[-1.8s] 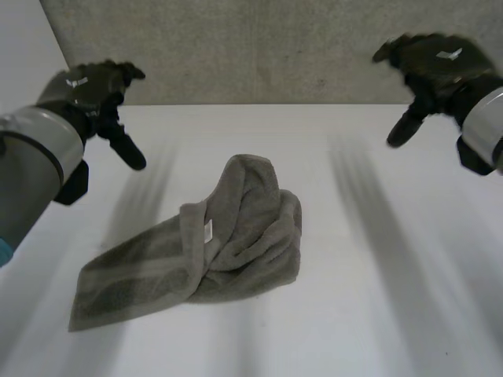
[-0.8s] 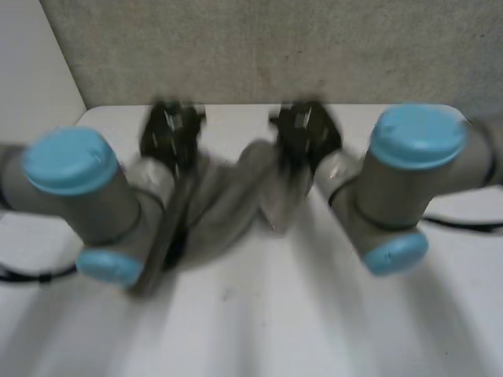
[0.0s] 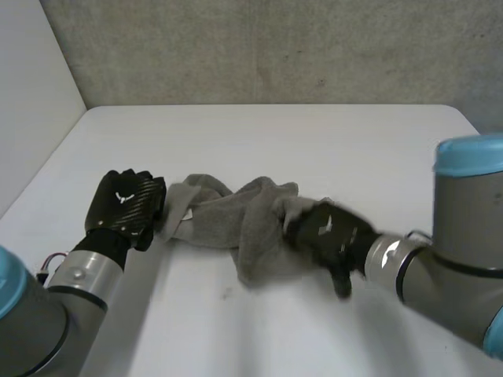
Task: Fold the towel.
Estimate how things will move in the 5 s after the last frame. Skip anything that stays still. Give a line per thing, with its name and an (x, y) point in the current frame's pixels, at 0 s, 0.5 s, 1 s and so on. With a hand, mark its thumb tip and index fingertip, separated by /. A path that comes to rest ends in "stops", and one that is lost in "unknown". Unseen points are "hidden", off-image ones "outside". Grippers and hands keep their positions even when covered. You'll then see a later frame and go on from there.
gray towel: (250, 226) (248, 243) (239, 240) (251, 255) (249, 165) (258, 175) (270, 209) (266, 215) (252, 215) (233, 216) (244, 237)
left robot hand: (154, 232)/(163, 196) (116, 224)/(134, 182) (163, 205)/(175, 126) (197, 244)/(207, 190) (186, 128)/(195, 100) (175, 153)/(181, 132) (164, 206)/(170, 190) (154, 195)/(163, 182) (138, 174)/(147, 163) (108, 160)/(117, 150) (118, 181)/(128, 172)
right robot hand: (343, 295)/(288, 237) (295, 217)/(273, 162) (274, 210)/(258, 172) (315, 254)/(293, 225) (324, 128)/(309, 98) (337, 172)/(310, 127) (356, 244)/(326, 180) (347, 227)/(331, 164) (313, 257)/(292, 212) (323, 269)/(307, 240) (363, 242)/(342, 220)

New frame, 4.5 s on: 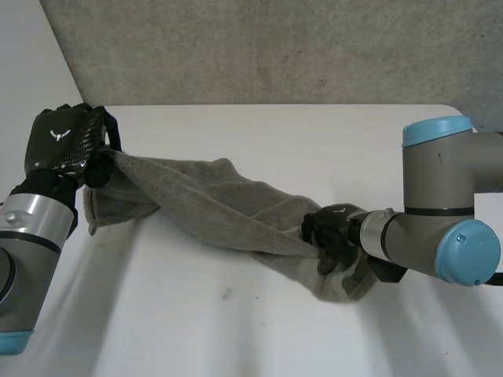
gray towel: (233, 216) (244, 237) (246, 163) (243, 102) (257, 207) (269, 212) (277, 215) (277, 215) (277, 215) (287, 215) (284, 218)
left robot hand: (108, 160)/(117, 150) (118, 181)/(128, 172) (123, 194)/(135, 185) outside (156, 214)/(163, 198) (148, 221)/(155, 206) (143, 225)/(150, 211) (141, 223)/(148, 209) (141, 222)/(148, 209) (138, 218)/(145, 205) (139, 243)/(152, 206)
right robot hand: (323, 269)/(307, 240) (363, 242)/(342, 220) (387, 226)/(362, 208) outside (347, 233)/(329, 216) (357, 207)/(343, 187) (361, 196)/(346, 175) (357, 210)/(335, 186) (354, 214)/(332, 194) (402, 187)/(380, 170) (425, 193)/(413, 177)

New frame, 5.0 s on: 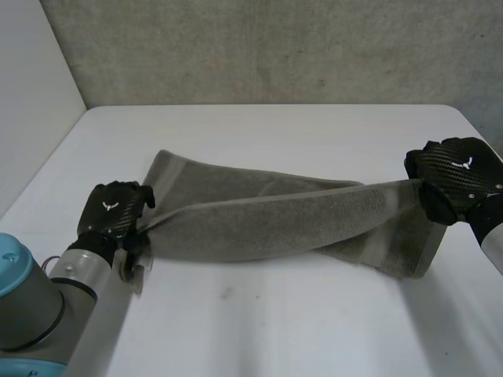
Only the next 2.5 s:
gray towel: (284, 218) (286, 216) (266, 180) (259, 103) (259, 91) (263, 197)
left robot hand: (139, 243)/(152, 206) (130, 252)/(135, 227) (81, 175)/(90, 151) outside (106, 112)/(115, 93) (119, 258)/(132, 236)
right robot hand: (425, 193)/(413, 177) (442, 189)/(431, 174) (481, 143)/(473, 122) outside (414, 116)/(396, 94) (427, 243)/(406, 215)

